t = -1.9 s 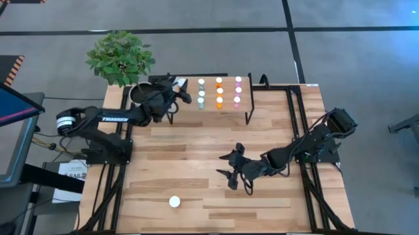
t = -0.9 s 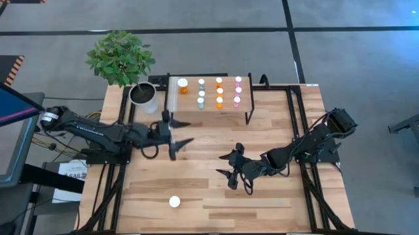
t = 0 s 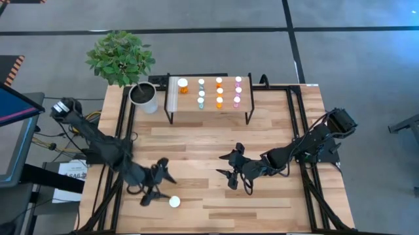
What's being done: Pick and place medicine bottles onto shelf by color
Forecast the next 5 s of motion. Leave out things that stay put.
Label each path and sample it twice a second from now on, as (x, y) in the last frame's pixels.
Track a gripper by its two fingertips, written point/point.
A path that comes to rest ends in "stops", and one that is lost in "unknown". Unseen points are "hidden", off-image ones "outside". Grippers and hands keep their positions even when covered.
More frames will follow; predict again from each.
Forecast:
large orange bottle with white cap: (175, 202) (175, 202) hidden hidden hidden (183, 121) (180, 106) (183, 100) (184, 97) stops
robot's left gripper: (176, 183)/(171, 196) (177, 193)/(173, 208) (177, 195)/(174, 209) (178, 198)/(176, 206) (185, 176)/(183, 186) (184, 124)/(184, 133) (178, 99)/(181, 106) (181, 98)/(184, 105) (181, 94)/(184, 101) stops

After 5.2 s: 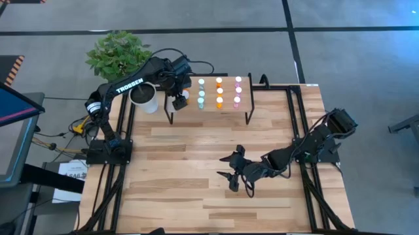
robot's left gripper: (178, 95)/(182, 104) (170, 92)/(174, 100) (168, 117)/(168, 120) (161, 131)/(161, 131) (164, 140)/(164, 140) (163, 144)/(163, 144) (156, 142)/(156, 142) (160, 151)/(160, 151) (158, 158)/(158, 158) (164, 145)/(164, 145) (164, 145)/(164, 145)
robot's right gripper: (217, 173)/(220, 160) (217, 172)/(220, 160) (215, 172)/(218, 159) (226, 158)/(227, 148) (250, 146)/(250, 145) (262, 146)/(262, 146) (268, 147)/(268, 147) (264, 147)/(264, 146) stops

